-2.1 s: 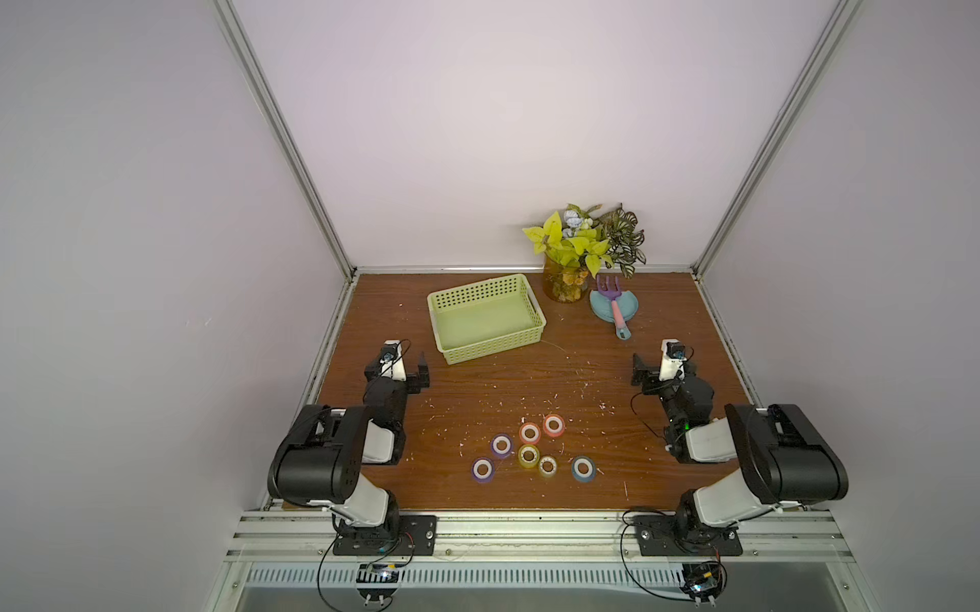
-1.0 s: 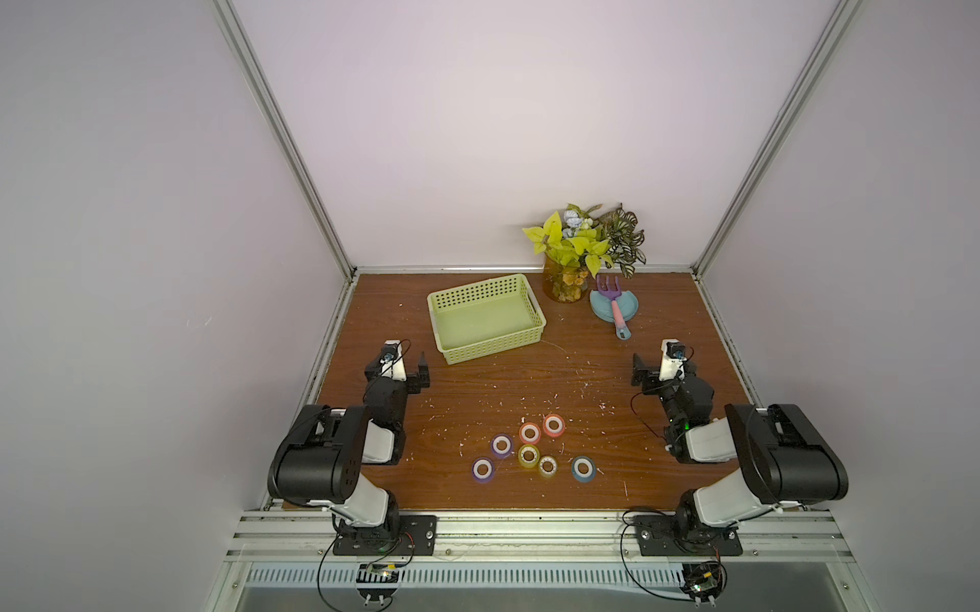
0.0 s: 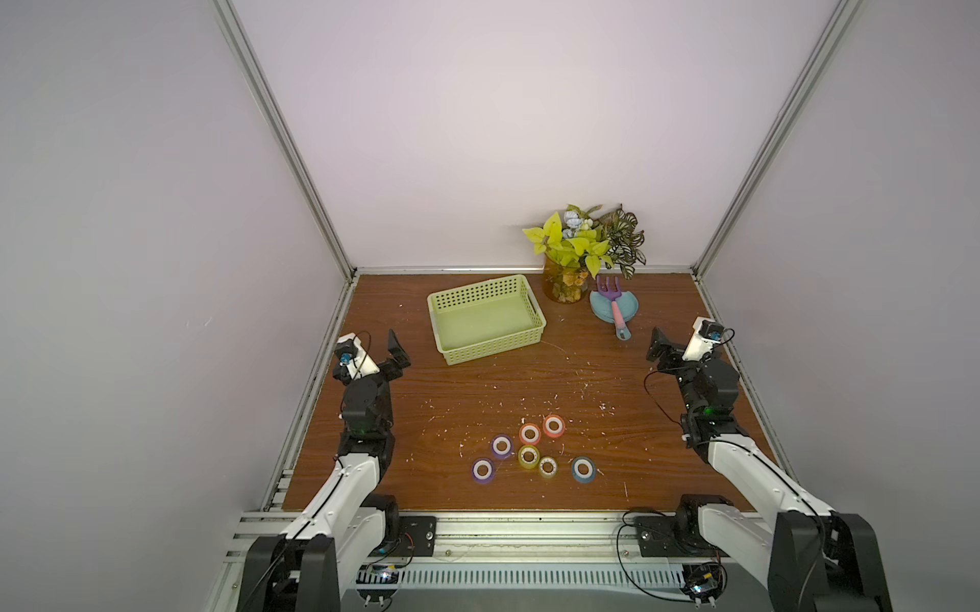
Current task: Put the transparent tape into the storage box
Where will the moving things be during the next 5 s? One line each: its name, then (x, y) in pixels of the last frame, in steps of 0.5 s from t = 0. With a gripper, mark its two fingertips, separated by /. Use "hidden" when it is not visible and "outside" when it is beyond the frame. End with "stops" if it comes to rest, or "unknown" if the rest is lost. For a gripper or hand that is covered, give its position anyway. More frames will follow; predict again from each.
light green storage basket: (485, 318) (485, 318) (485, 318) (485, 318) (488, 320) (502, 329) (524, 340) stops
robot's left gripper: (353, 346)/(390, 331) (380, 333)/(413, 318) (413, 329)/(440, 319) (427, 331)/(443, 326) (439, 333)/(443, 332) (451, 336)/(453, 335) (470, 347)/(472, 346) (452, 349)/(482, 340) (428, 377)/(462, 372) (417, 387)/(452, 384) (413, 385)/(449, 382)
robot's right gripper: (655, 328)/(692, 335) (636, 337)/(668, 342) (605, 354)/(636, 355) (606, 357)/(638, 360) (608, 359)/(639, 362) (605, 365)/(636, 367) (586, 383)/(618, 379) (565, 425)/(596, 416) (570, 472)/(600, 460) stops

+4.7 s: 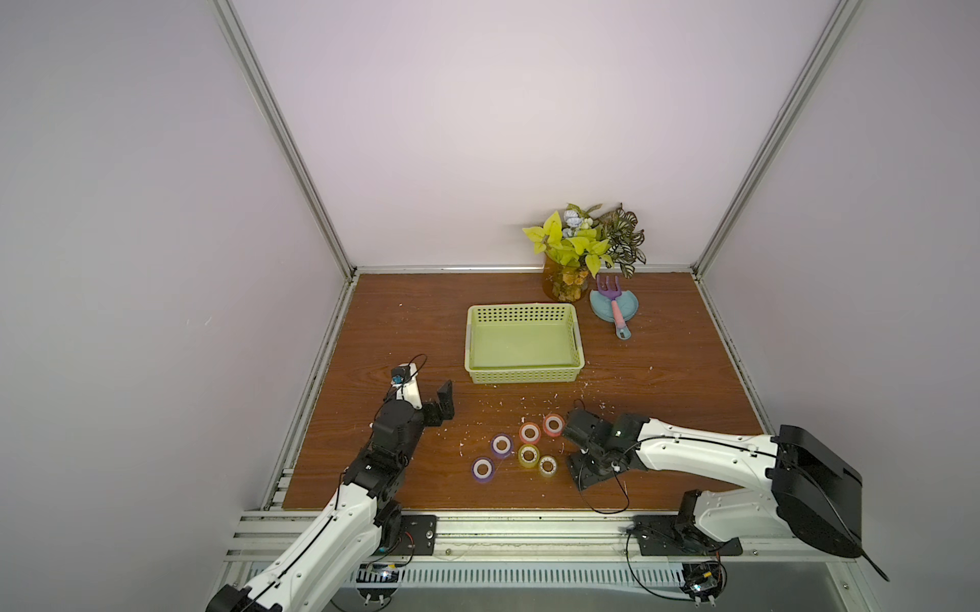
robot's right gripper: (574, 477)/(600, 465) (574, 473)/(596, 463) (572, 468)/(592, 459) (561, 424)/(582, 417) (563, 366)/(583, 360) (551, 344)/(569, 339) (549, 356)/(567, 349) (547, 357)/(567, 350) (546, 355)/(568, 347) (540, 355)/(573, 342) (541, 413)/(573, 395)

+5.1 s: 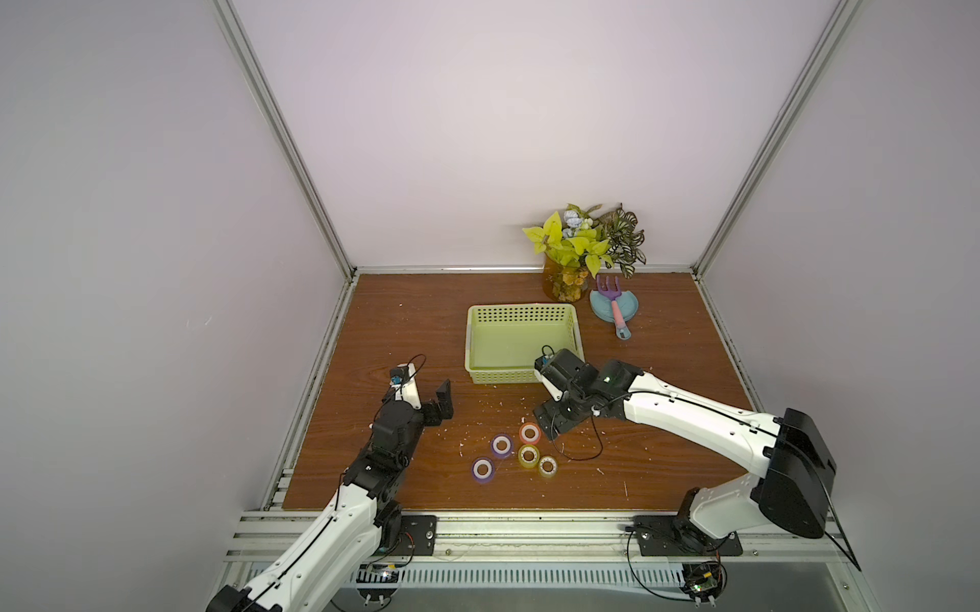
robot's right gripper: (540, 423)/(571, 404) (524, 442)/(552, 421) (518, 463)/(544, 441) (519, 466)/(543, 447) (522, 467)/(541, 450) (522, 462)/(537, 450) (522, 450)/(537, 438) (536, 391)/(553, 382) (541, 341)/(558, 335) (539, 331)/(554, 325) (542, 332)/(557, 326)

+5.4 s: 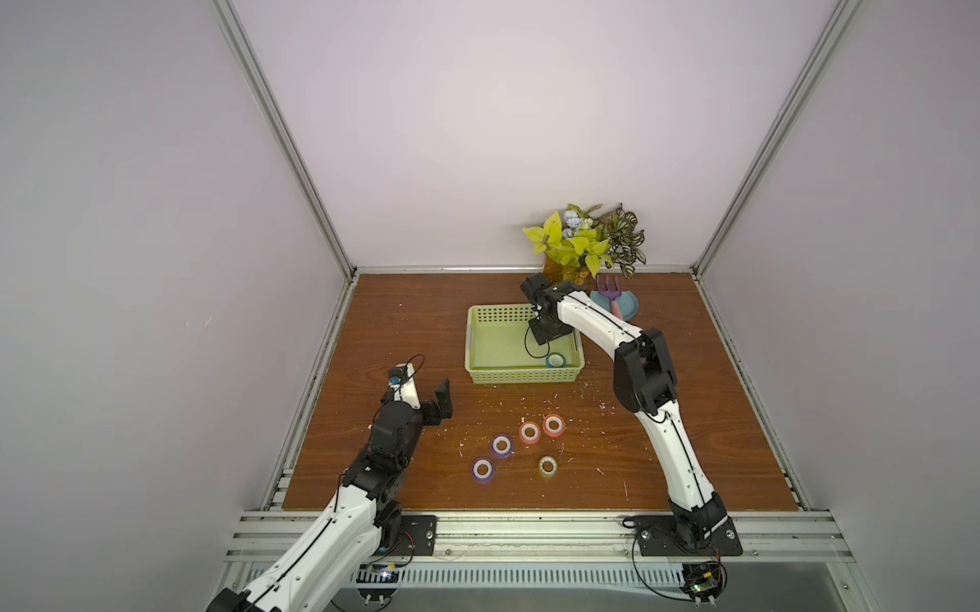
robot's left gripper: (411, 384)/(447, 380) (411, 384)/(447, 380) (414, 377)/(450, 373) (440, 383)/(475, 382) (463, 410)/(499, 414) (477, 444)/(509, 452) (474, 461)/(505, 470) (474, 466)/(501, 474) (475, 468)/(499, 475) (478, 469)/(498, 476) (487, 460)/(506, 467)
robot's right gripper: (544, 337)/(559, 330) (536, 328)/(560, 319) (555, 328)/(589, 320) (584, 365)/(618, 361) (599, 389)/(632, 385) (613, 383)/(648, 382) stops

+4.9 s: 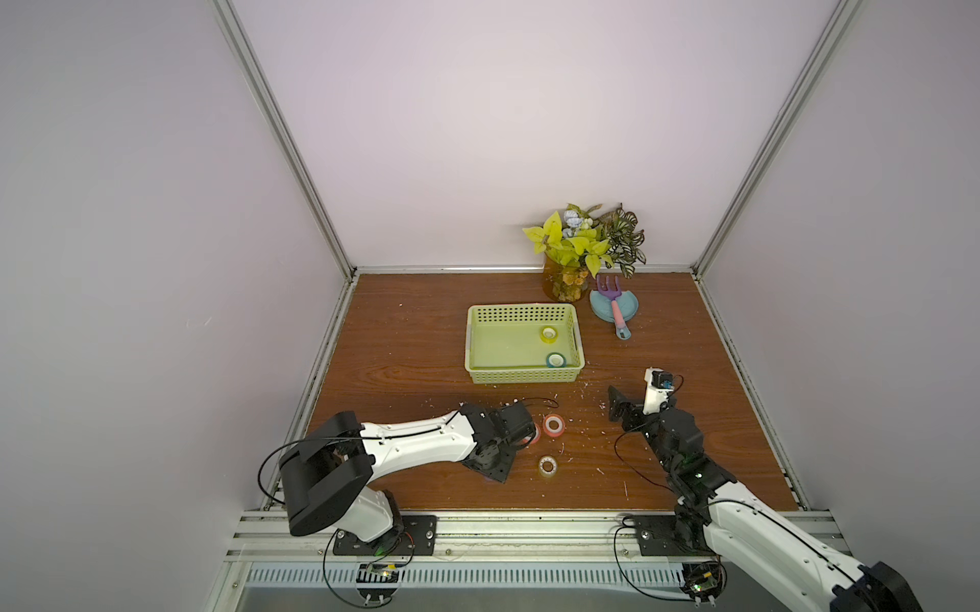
robot's left gripper: (484, 464)/(504, 471) (496, 419)/(515, 427) (496, 360)/(515, 366) (487, 344)/(504, 349) (486, 355)/(502, 360) (483, 354)/(505, 362) (484, 332)/(515, 340) (470, 341)/(507, 348) (478, 409)/(515, 423) (486, 432)/(517, 444) (492, 440)/(519, 451)

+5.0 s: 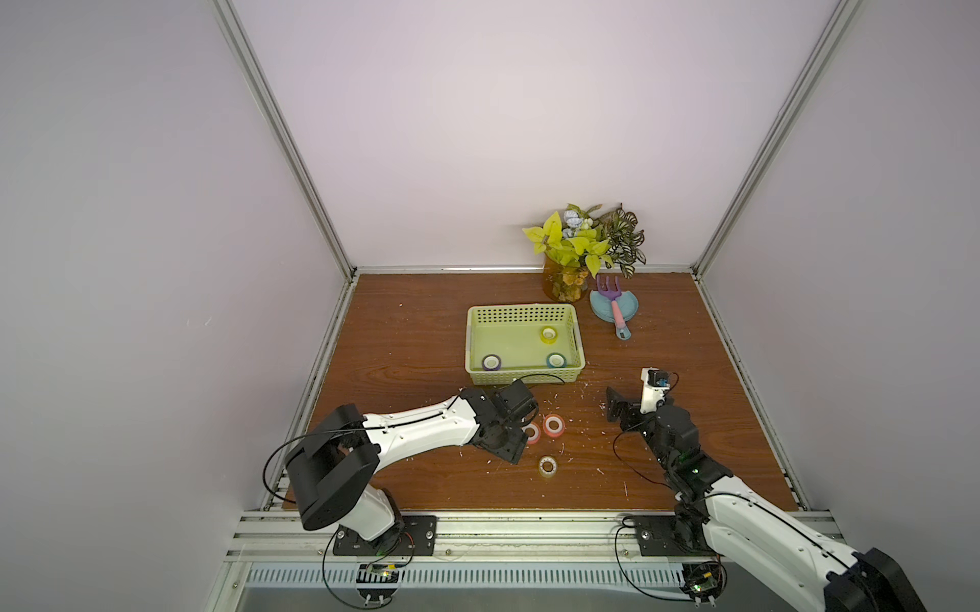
robot's left gripper: (492, 440)/(519, 451) (496, 443)/(521, 453) (497, 444)/(519, 453) (498, 445)/(517, 454) (499, 446)/(516, 454) (507, 438)/(524, 445) (509, 405)/(526, 412) (508, 353)/(525, 358) (492, 335)/(508, 340) stops

